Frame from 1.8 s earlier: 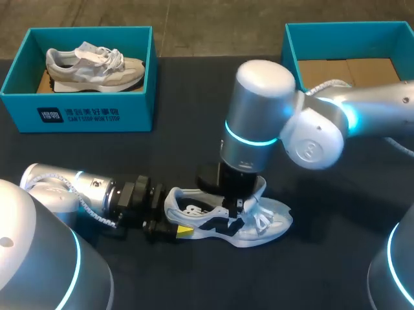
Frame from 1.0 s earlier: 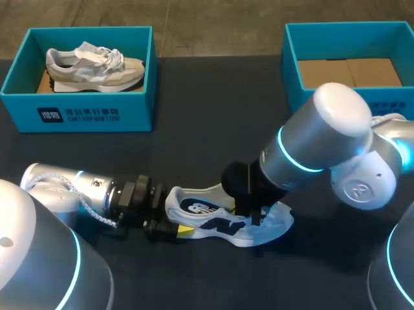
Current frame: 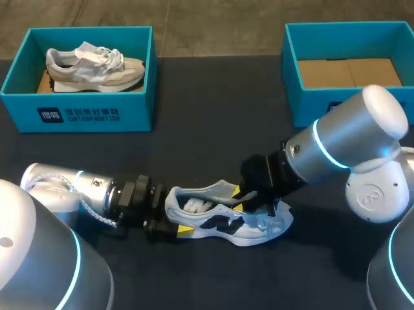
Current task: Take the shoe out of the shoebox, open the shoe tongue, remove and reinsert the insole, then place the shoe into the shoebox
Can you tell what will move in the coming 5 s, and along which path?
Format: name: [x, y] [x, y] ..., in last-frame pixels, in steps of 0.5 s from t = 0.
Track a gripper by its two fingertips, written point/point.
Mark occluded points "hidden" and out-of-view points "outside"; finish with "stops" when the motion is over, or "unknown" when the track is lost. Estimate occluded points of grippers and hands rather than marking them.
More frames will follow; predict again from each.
black insole with white logo: [231, 215] [230, 216] [230, 216] [230, 216] [230, 216] [230, 216] [230, 216] [230, 215] [230, 214] [232, 211] [231, 206]
robot's right gripper: [237, 209]/[235, 200] [226, 206]/[225, 197] [218, 215]/[219, 204] [221, 215]/[223, 202] [221, 217]/[224, 203] [217, 214]/[217, 213] [219, 213]/[219, 213] [222, 214]/[222, 214] [226, 211]/[226, 211] [233, 204]/[233, 204] [232, 195]/[232, 195]

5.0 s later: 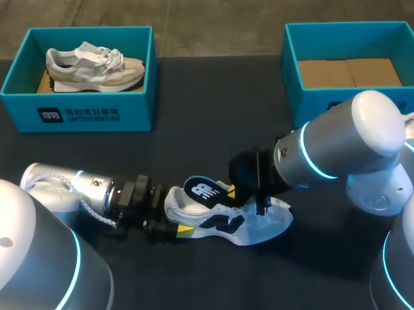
black insole with white logo: [231, 206] [228, 205] [226, 205] [224, 204] [224, 204] [224, 204] [224, 204] [224, 204] [223, 204] [220, 203] [219, 202]
robot's right gripper: [232, 195]/[232, 195] [224, 189]/[224, 189] [219, 199]/[217, 186] [214, 193]/[211, 179] [207, 187]/[203, 174] [206, 188]/[202, 174] [207, 180]/[204, 170] [204, 187]/[202, 179] [201, 190]/[200, 188] [196, 187]/[196, 186] [198, 190]/[195, 186]

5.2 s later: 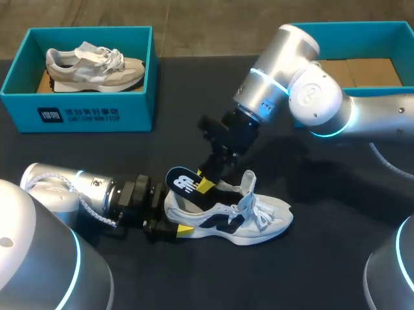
black insole with white logo: [219, 202] [217, 201] [216, 200] [214, 194] [213, 187] [211, 179] [217, 146] [220, 115] [230, 103] [232, 92] [236, 73]
robot's right gripper: [199, 191]/[197, 187] [199, 196]/[197, 192] [194, 191]/[193, 191] [192, 178]/[192, 177] [194, 169]/[194, 168] [193, 165]/[193, 165] [202, 127]/[202, 127] [209, 100]/[209, 99] [222, 85]/[222, 84] [223, 78]/[223, 77] [225, 51]/[225, 50]

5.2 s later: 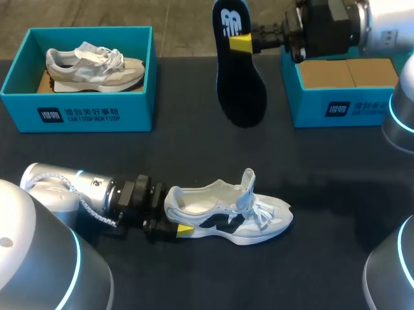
white sneaker with black logo: [228, 213] [228, 213] [228, 213] [228, 213] [228, 213] [227, 213] [226, 213] [221, 212] [216, 209] [221, 209] [221, 209]
black insole with white logo: [239, 63] [249, 52] [255, 52] [262, 59] [263, 76] [266, 87] stops
robot's left gripper: [197, 203]/[193, 229] [197, 203]/[193, 229] [197, 203]/[193, 229] [197, 203]/[193, 229] [197, 203]/[193, 229] [197, 203]/[193, 229] [196, 204]/[191, 232] [186, 202]/[183, 232] [178, 198]/[175, 227] [188, 195]/[183, 224] [187, 191]/[181, 219]
robot's right gripper: [230, 42]/[230, 41] [239, 29]/[239, 28] [241, 28]/[241, 28] [261, 27]/[261, 26] [254, 54]/[254, 53] [260, 62]/[260, 61] stops

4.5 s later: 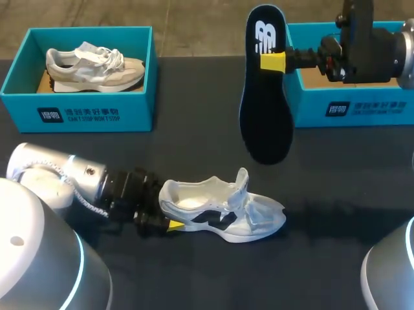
robot's left gripper: [188, 195]/[183, 224] [187, 191]/[181, 219] [181, 185]/[174, 213] [171, 182]/[163, 211] [169, 178]/[160, 205] [171, 180]/[160, 209] [171, 178]/[161, 208] [175, 171]/[165, 200] [184, 160]/[175, 191] [201, 161]/[193, 190] [215, 166]/[208, 196]

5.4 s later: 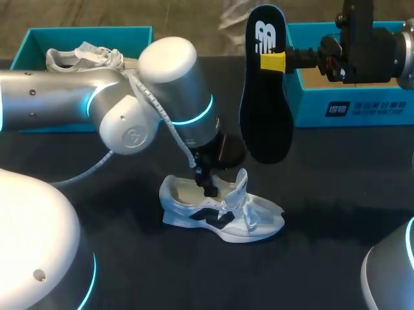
white sneaker with black logo: [221, 209] [221, 209] [219, 205] [210, 206] [195, 210] [185, 214] [185, 219] [187, 226] [192, 230] [196, 230] [199, 229]
robot's left gripper: [221, 171]/[216, 196] [221, 181]/[218, 194] [219, 188]/[218, 189] [213, 190]/[213, 191] [197, 197]/[196, 197] [190, 196]/[189, 197] [193, 199]/[191, 200] [196, 209]/[194, 209] [201, 216]/[199, 216] [207, 218]/[206, 218] [215, 217]/[210, 217]

